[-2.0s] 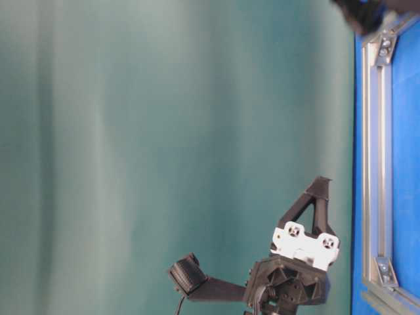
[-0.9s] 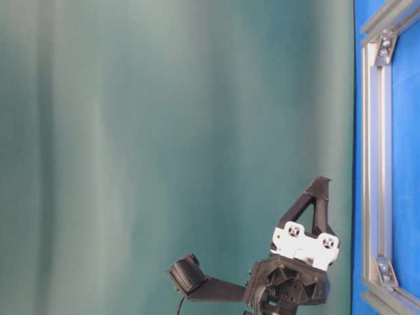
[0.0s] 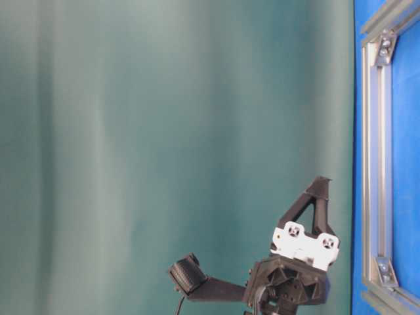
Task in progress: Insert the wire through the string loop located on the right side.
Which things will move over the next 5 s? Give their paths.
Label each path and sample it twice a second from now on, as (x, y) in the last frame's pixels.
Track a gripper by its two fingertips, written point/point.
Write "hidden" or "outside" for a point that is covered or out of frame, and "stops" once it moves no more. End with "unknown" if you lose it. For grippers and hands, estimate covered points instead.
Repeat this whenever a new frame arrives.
left gripper: (326, 178)/(324, 177) (326, 178)/(324, 177) (326, 178)/(324, 177) (326, 178)/(324, 177) (326, 178)/(324, 177) (328, 178)/(326, 178) (334, 177)/(332, 176) (362, 168)/(358, 167) (403, 157)/(398, 156) (393, 91)/(389, 90) (392, 15)/(387, 14)

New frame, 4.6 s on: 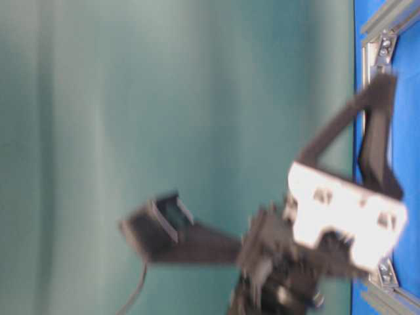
left gripper: (390, 77)/(386, 75) (392, 2)/(388, 1) (400, 0)/(385, 5) outside outside outside outside outside outside outside outside

